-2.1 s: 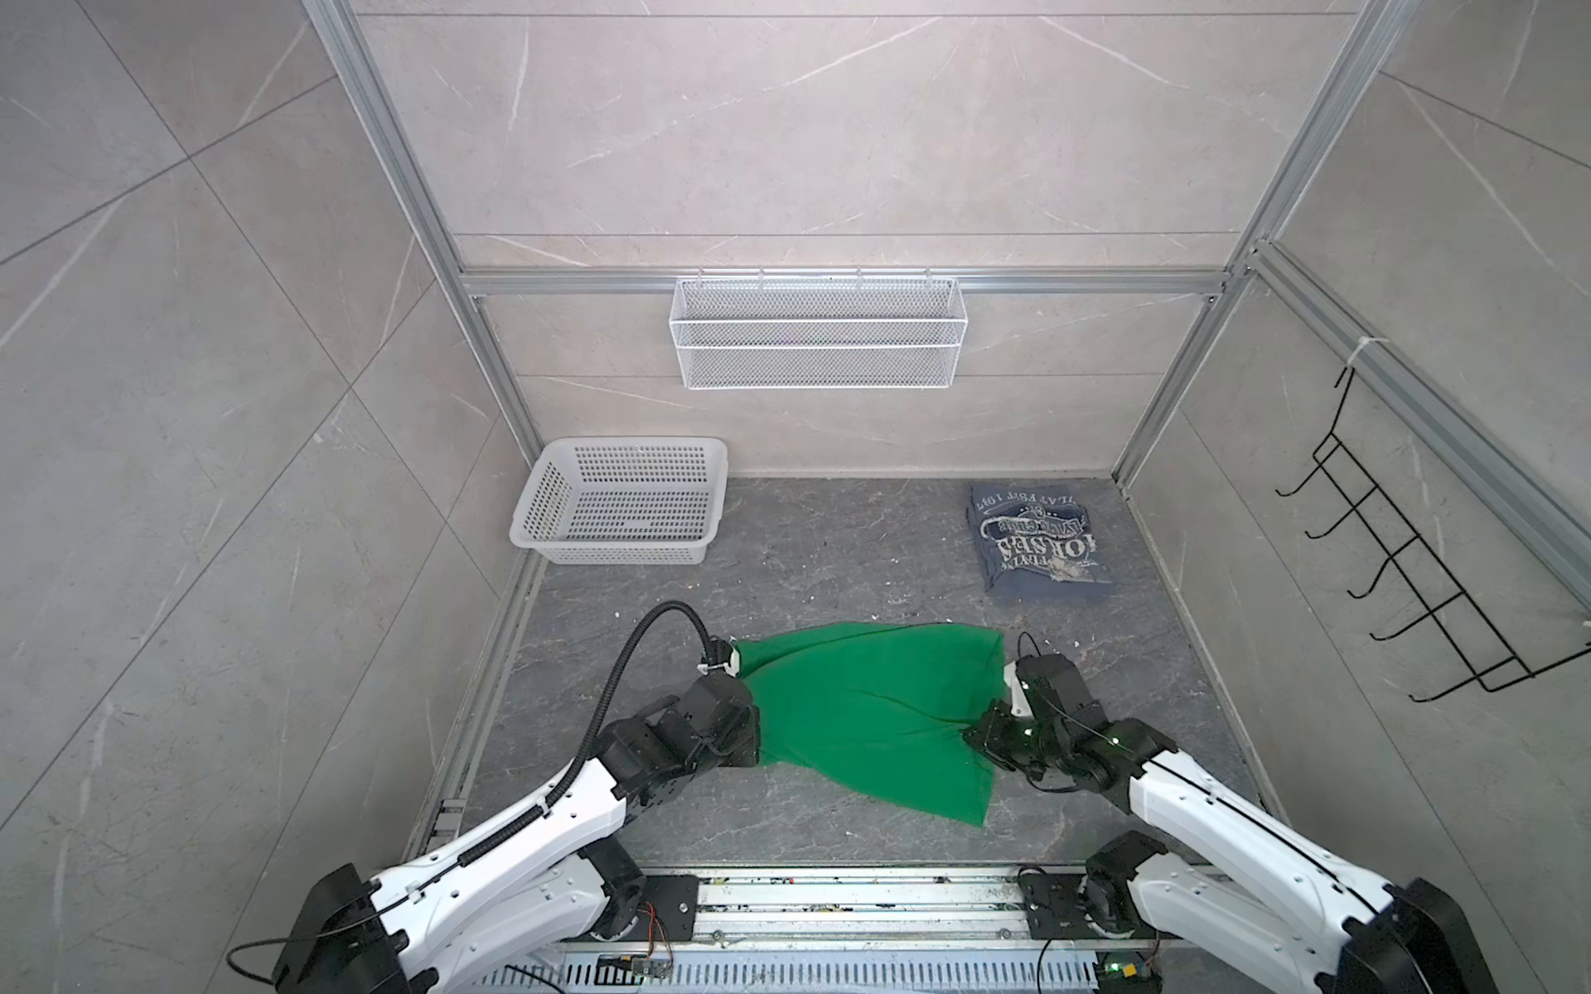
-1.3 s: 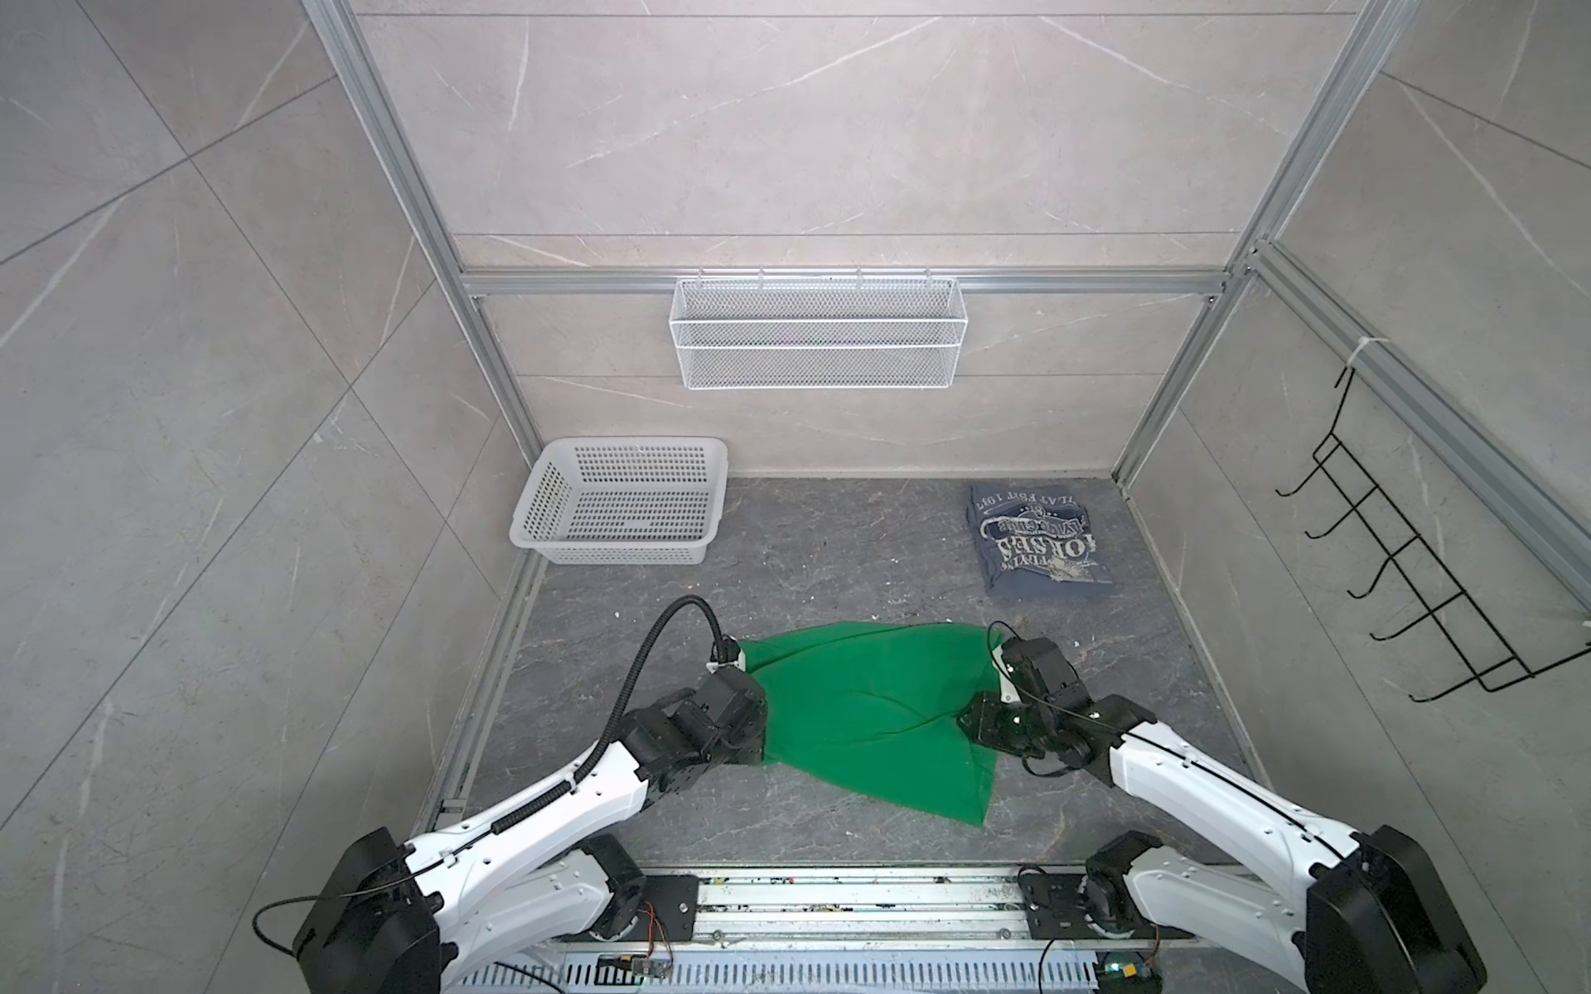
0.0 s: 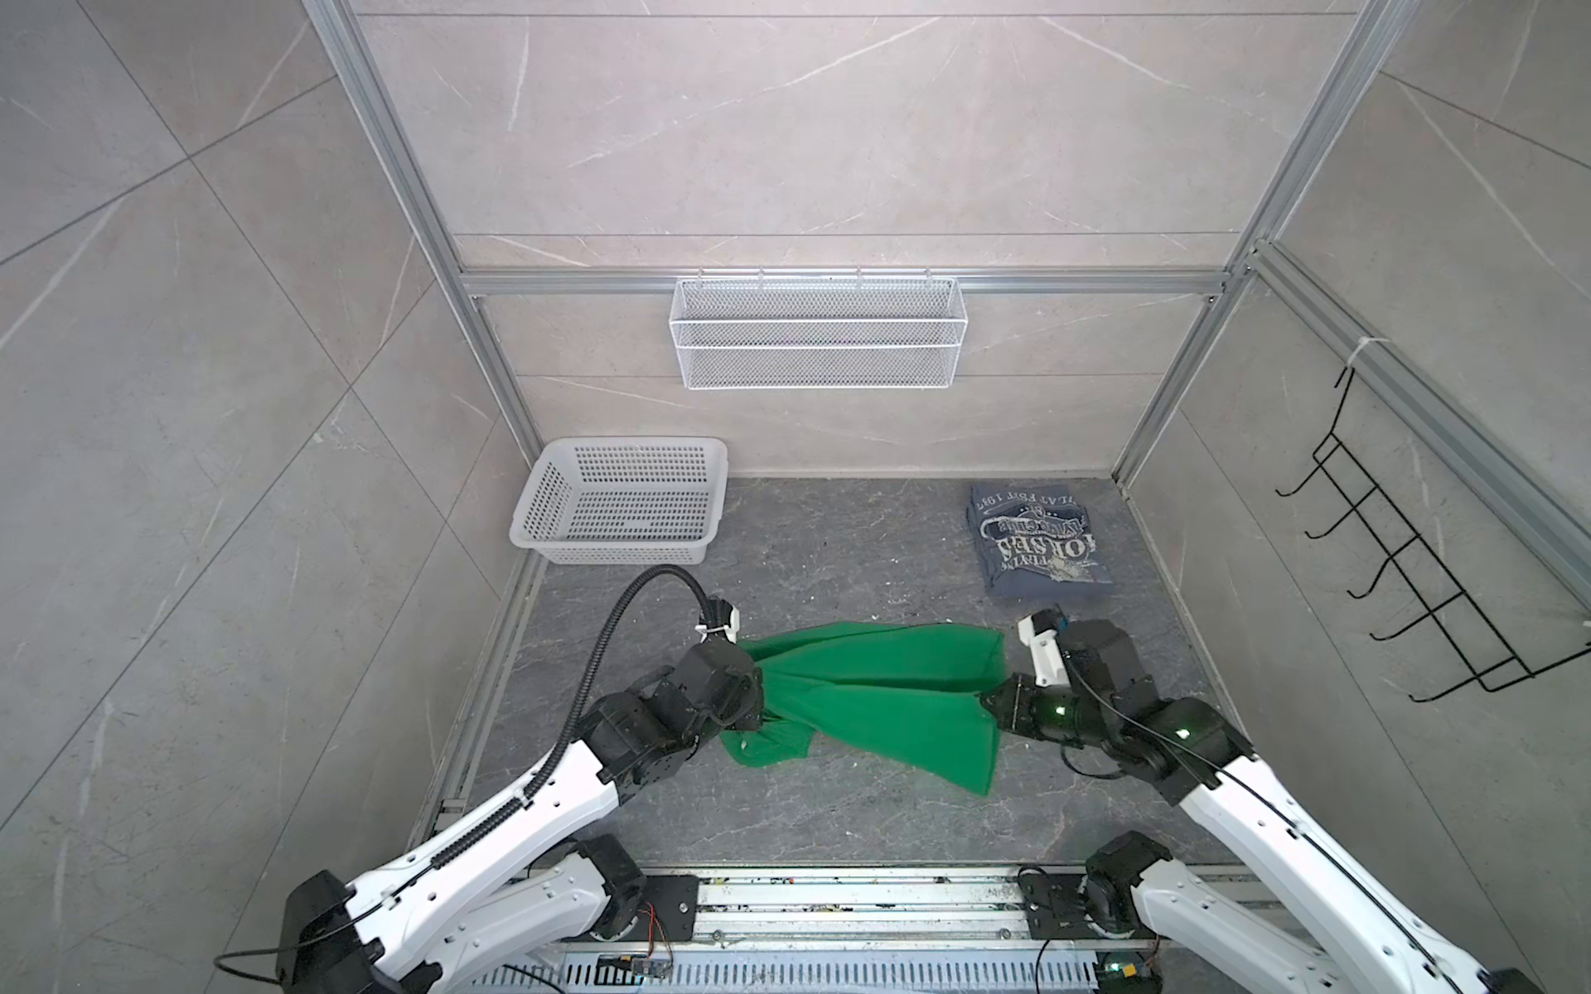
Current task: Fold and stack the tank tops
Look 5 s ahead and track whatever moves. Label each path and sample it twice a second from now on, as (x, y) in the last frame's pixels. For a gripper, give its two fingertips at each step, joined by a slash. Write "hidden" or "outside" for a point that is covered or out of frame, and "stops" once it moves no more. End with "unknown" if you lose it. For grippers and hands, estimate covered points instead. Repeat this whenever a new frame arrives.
robot's left gripper: (746, 675)/(746, 675) (717, 606)/(717, 607) (757, 592)/(758, 592) (804, 593)/(805, 593) (765, 553)/(797, 552) (821, 586)/(849, 587) (810, 580)/(834, 578) (777, 565)/(801, 561) (785, 581)/(821, 578) (753, 666)/(787, 663) (761, 655)/(763, 655)
robot's right gripper: (983, 699)/(984, 700) (1101, 624)/(1102, 624) (1078, 590)/(1079, 590) (1004, 595)/(1005, 596) (991, 551)/(1026, 564) (961, 662)/(998, 676) (967, 735)/(1003, 757) (980, 737)/(1016, 762) (978, 683)/(1017, 703) (950, 647)/(987, 664) (966, 666)/(1003, 684)

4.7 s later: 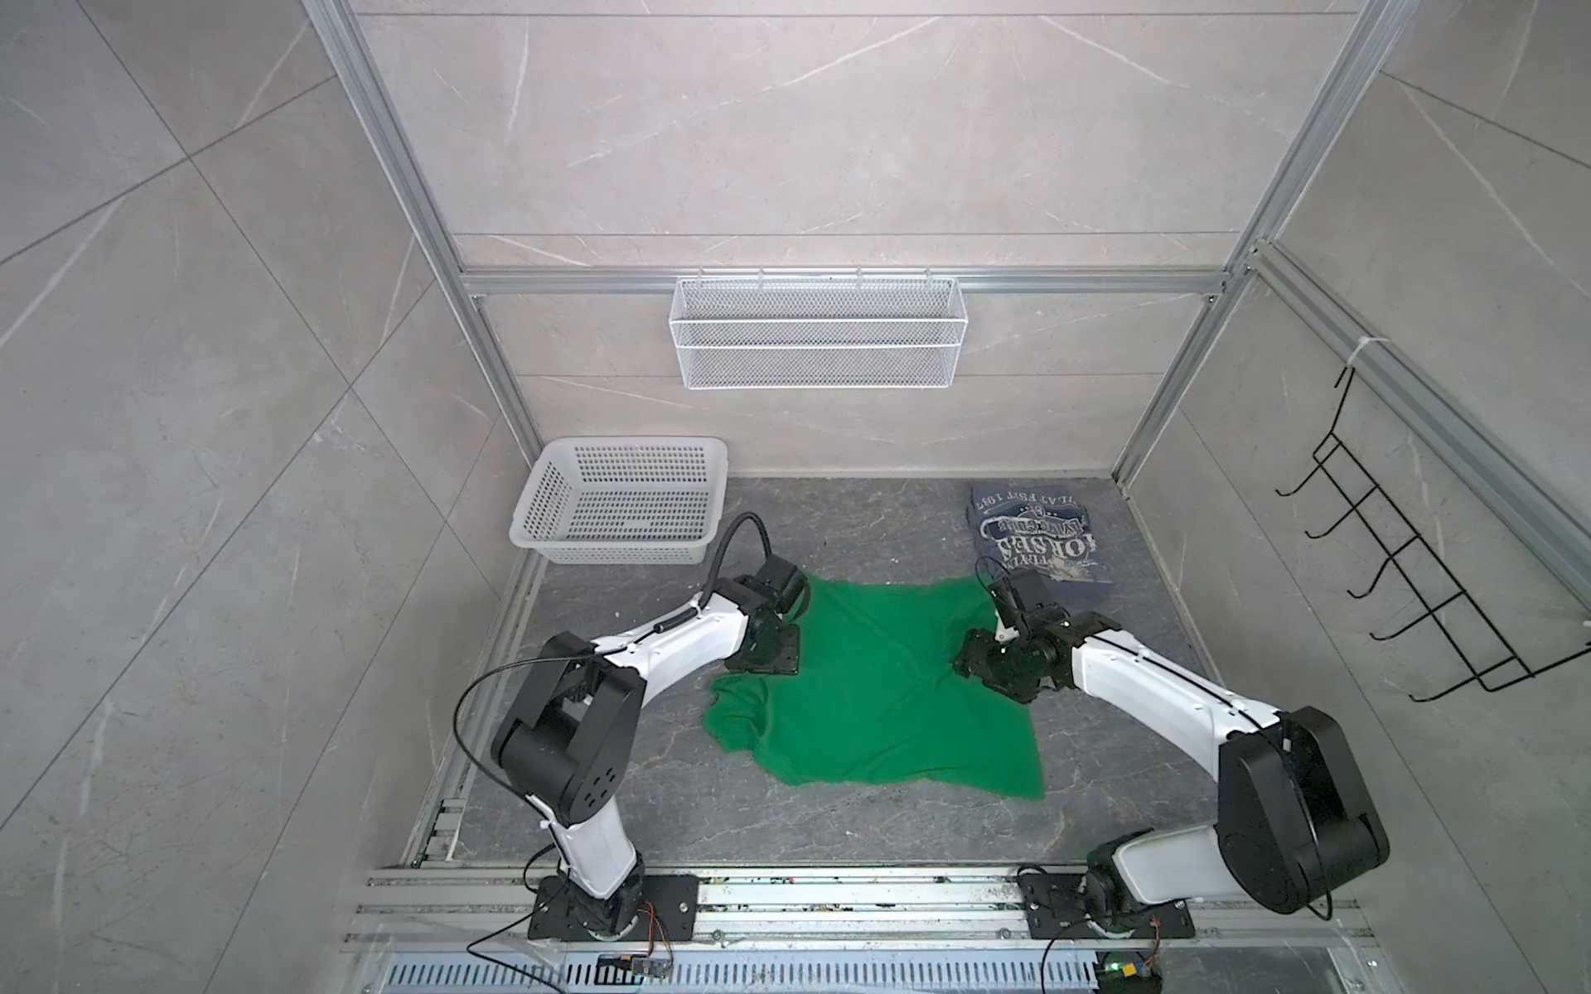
robot's left gripper: (757, 660)/(789, 661) (734, 636)/(734, 636) (660, 627)/(692, 611) (756, 593)/(786, 588) (777, 585)/(796, 582) (781, 591)/(801, 589) (778, 595)/(797, 595) (785, 597)/(788, 598) (785, 597)/(785, 597) (789, 593)/(789, 593) (771, 578)/(771, 578)
robot's right gripper: (955, 665)/(992, 682) (978, 670)/(1015, 691) (980, 666)/(1017, 684) (965, 608)/(998, 622) (966, 583)/(993, 597) (971, 584)/(998, 598) (972, 588)/(999, 603) (972, 591)/(998, 606) (962, 563)/(982, 575) (957, 570)/(965, 575) (979, 558)/(980, 559)

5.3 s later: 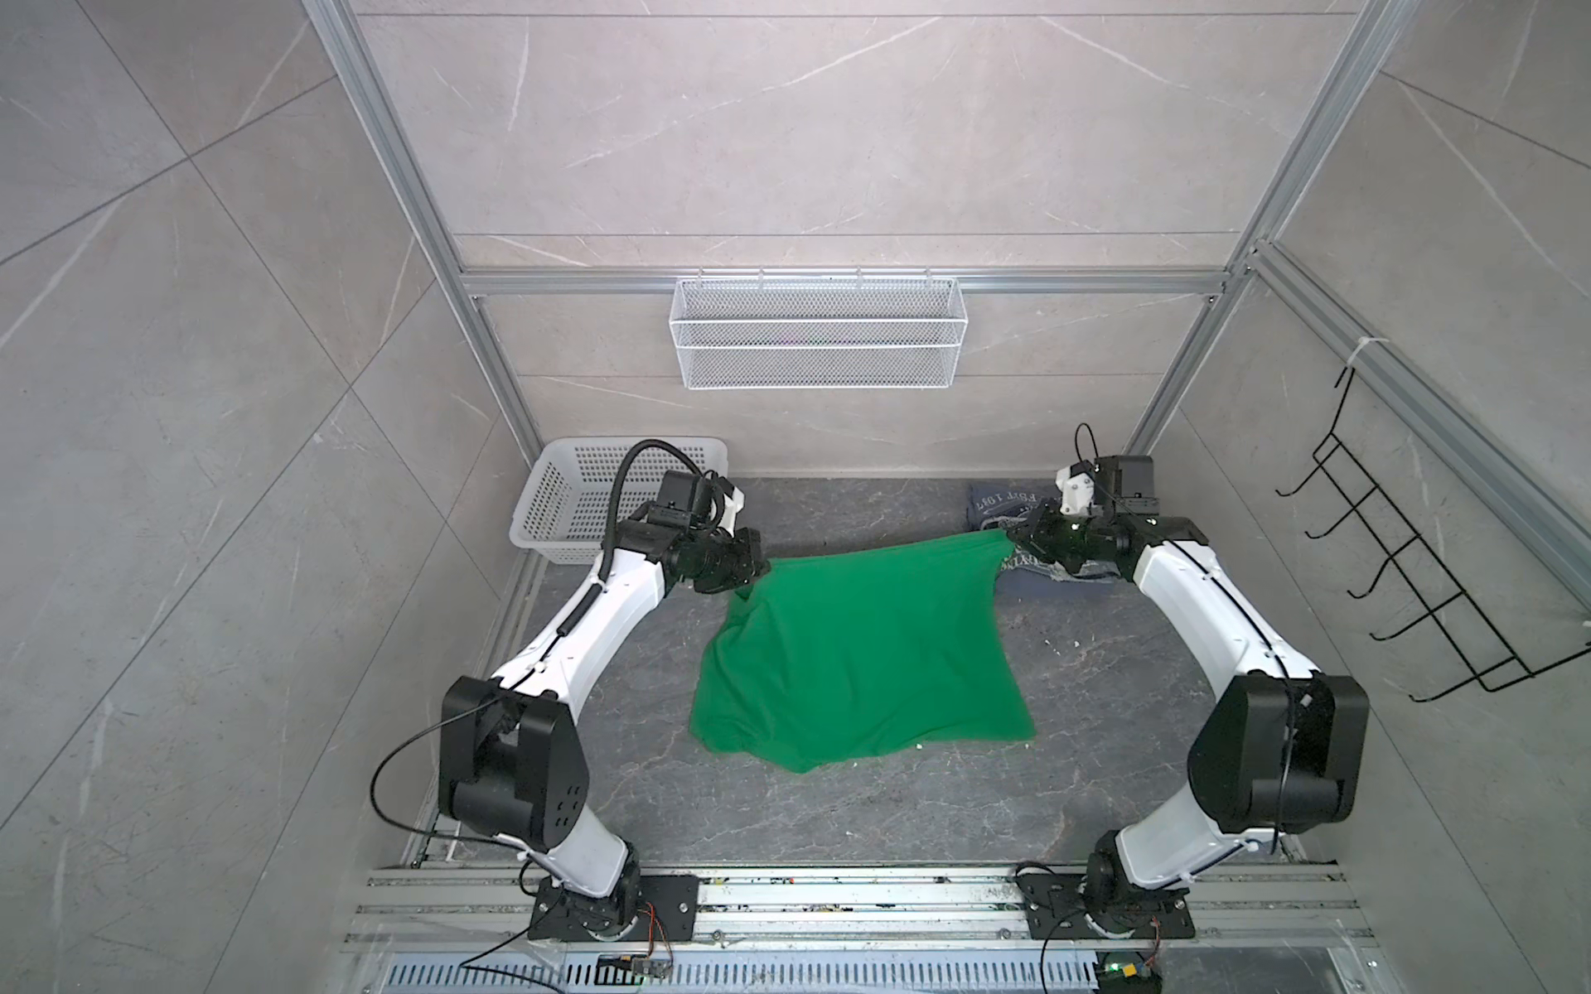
green tank top: (868, 651) (866, 630) (899, 647) (883, 704) (870, 676) (868, 666) stops
robot's left gripper: (767, 566)/(767, 566) (737, 555)/(737, 555) (716, 576)/(717, 576) (802, 595)/(802, 595) (807, 556)/(811, 555) (758, 561)/(797, 559) (749, 597)/(781, 591) (716, 604)/(752, 594) (741, 606)/(785, 598) (701, 704)/(745, 691) (676, 738)/(719, 714)
robot's right gripper: (1009, 533)/(1010, 534) (1051, 531)/(1051, 532) (1135, 558)/(1136, 558) (1014, 585)/(1015, 585) (1002, 564)/(1003, 565) (992, 554)/(1026, 574) (956, 638)/(990, 658) (959, 660)/(993, 683) (967, 671)/(1007, 690) (963, 748)/(1005, 769) (976, 750)/(1019, 778)

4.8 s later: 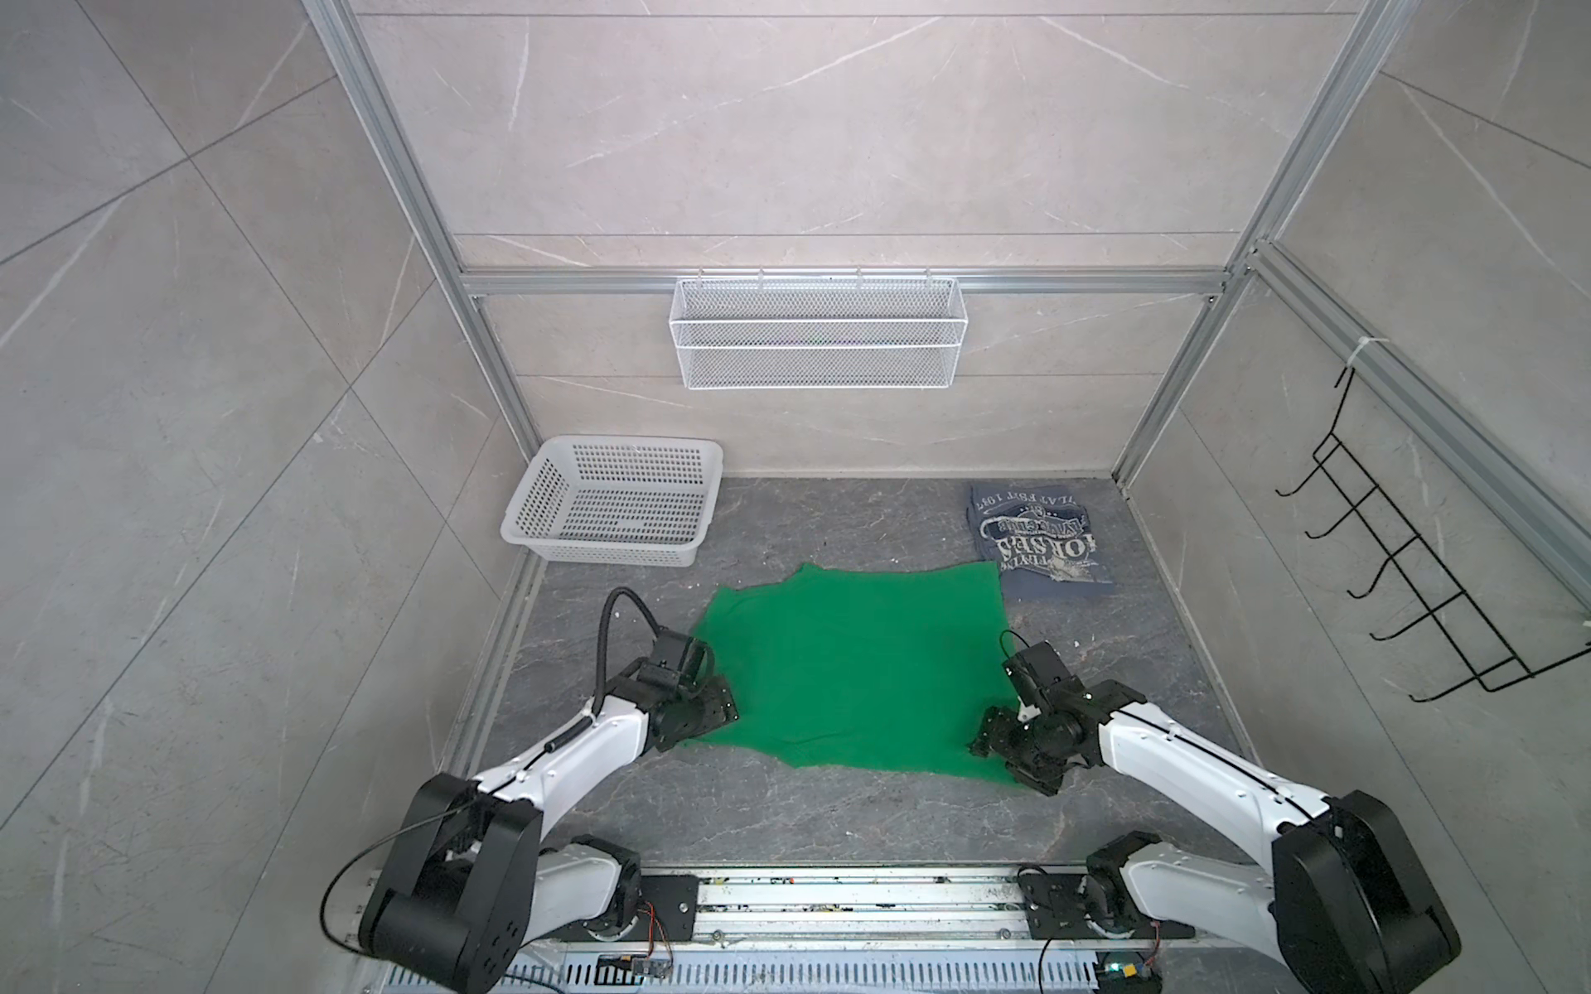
robot's left gripper: (685, 723)/(728, 703) (668, 738)/(711, 713) (738, 745)/(783, 740) (772, 782)/(812, 776) (789, 793)/(815, 789) (809, 783)/(814, 783) (811, 758)/(812, 758) (816, 682)/(817, 682) (801, 677)/(814, 674) (746, 663)/(790, 656) (696, 769)/(735, 765)
robot's right gripper: (973, 751)/(1016, 777) (985, 749)/(1029, 777) (1018, 754)/(1063, 784) (1011, 779)/(1043, 803) (1011, 780)/(1035, 799) (1021, 788)/(1026, 791) (1020, 749)/(1022, 750) (1001, 673)/(1002, 674) (1002, 659)/(1006, 662) (989, 638)/(1028, 657) (988, 669)/(1027, 688)

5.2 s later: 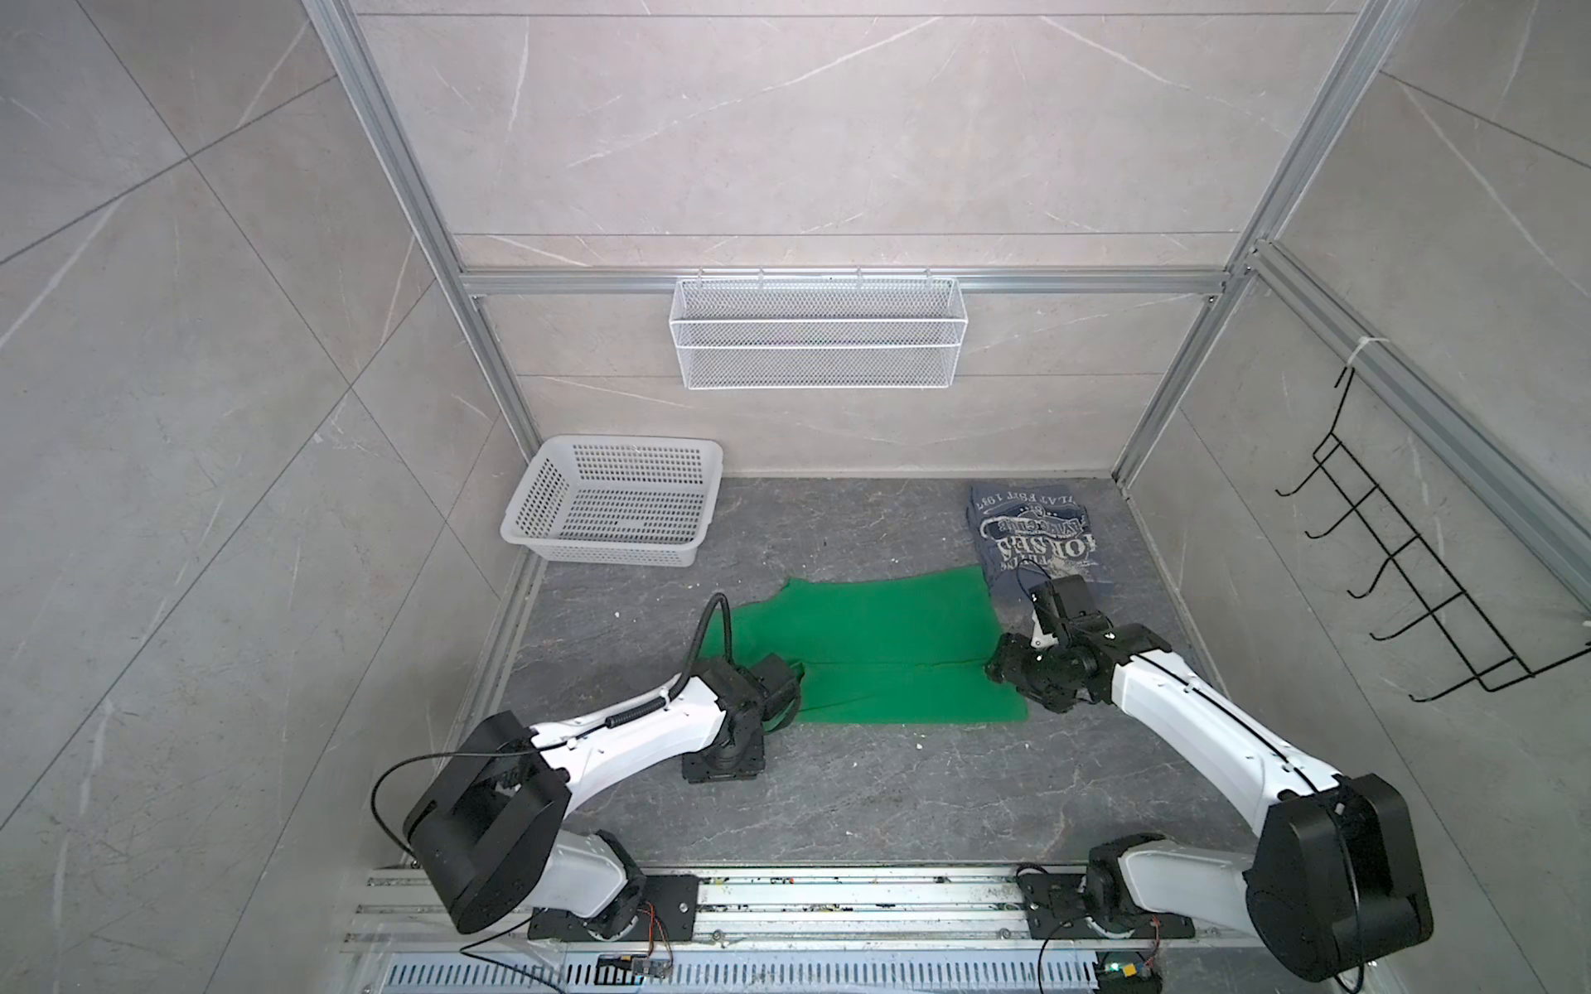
green tank top: (850, 656) (856, 656) (860, 654) (860, 654) (860, 653) (860, 649) (864, 673) (860, 696) stops
robot's left gripper: (706, 769)/(734, 766) (706, 734)/(707, 734) (672, 690)/(693, 681) (698, 657)/(733, 650) (811, 672)/(841, 670) (787, 662)/(815, 655) (799, 716)/(831, 711) (772, 612)/(805, 602) (774, 621)/(802, 615) (782, 621)/(797, 618) (789, 618)/(796, 617)
robot's right gripper: (987, 669)/(1026, 688) (986, 672)/(1025, 691) (981, 669)/(1019, 686) (977, 661)/(1015, 677) (949, 650)/(983, 666) (964, 644)/(996, 662) (978, 673)/(1012, 691) (978, 591)/(1013, 609) (967, 589)/(997, 603) (963, 587)/(987, 598) (969, 595)/(975, 598)

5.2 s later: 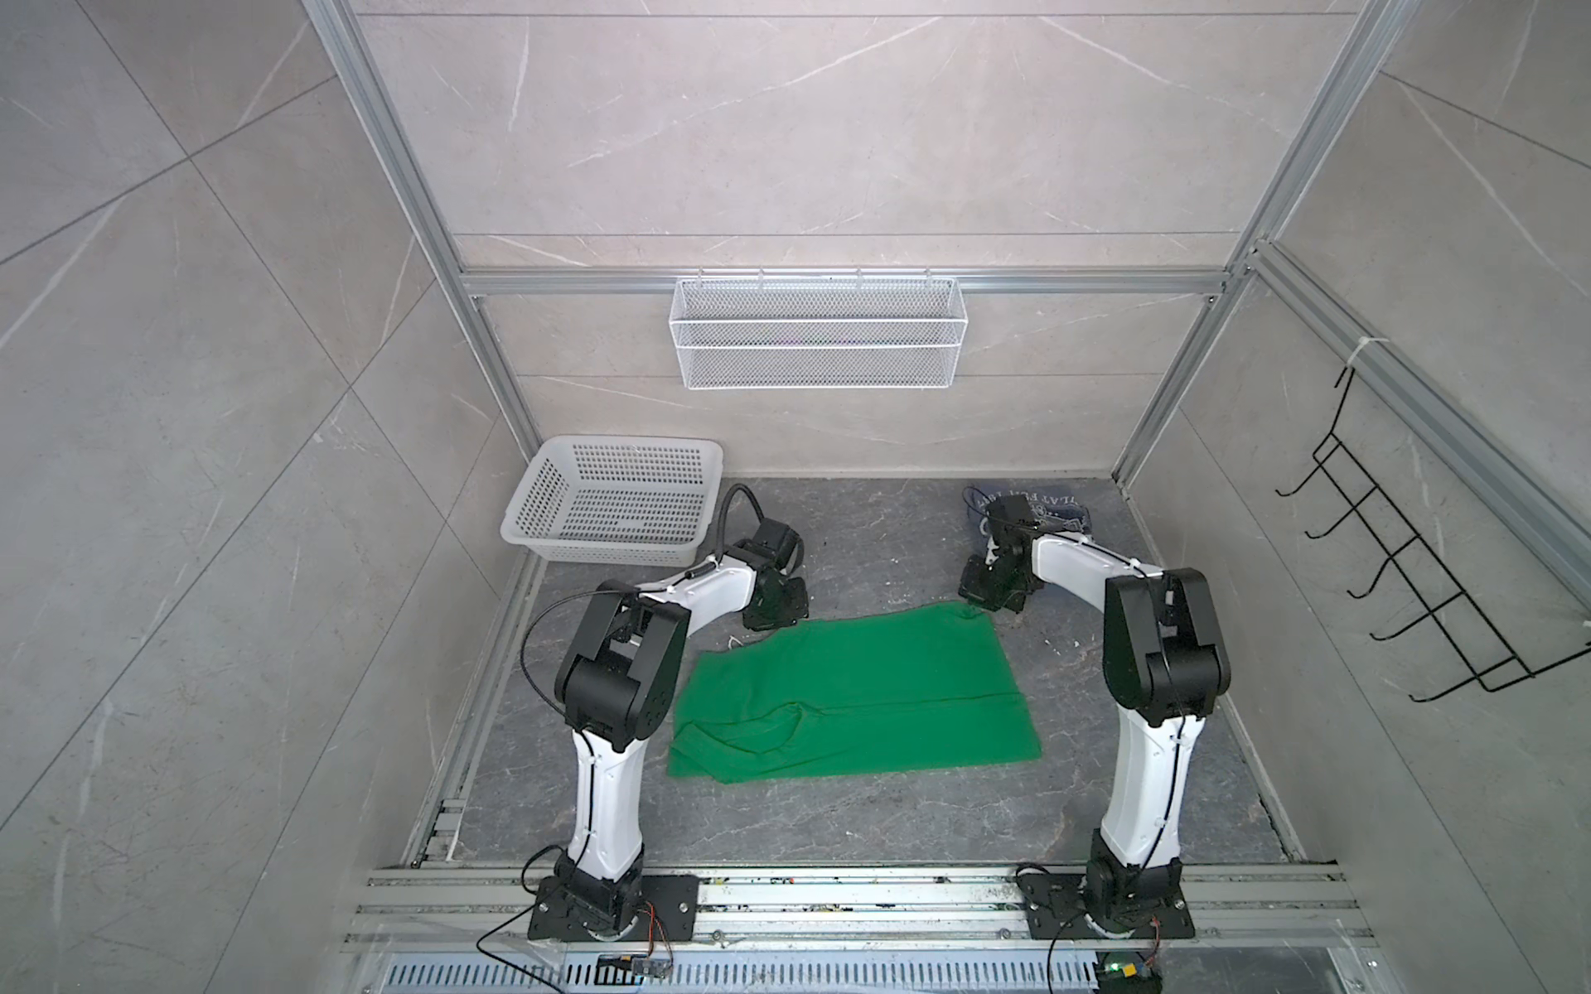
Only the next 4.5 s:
robot's left gripper: (791, 616)/(795, 616) (793, 603)/(795, 602) (796, 596)/(797, 596) (804, 624)/(805, 624) (800, 676)/(801, 676) (796, 710)/(801, 710) (754, 662)/(793, 659) (699, 652)/(733, 641) (713, 664)/(718, 663) (679, 707)/(688, 703)
robot's right gripper: (971, 600)/(972, 601) (982, 583)/(984, 583) (989, 580)/(990, 581) (1002, 621)/(1003, 622) (1017, 661)/(1019, 662) (1025, 695)/(1027, 696) (1011, 664)/(1046, 682) (983, 667)/(1017, 682) stops

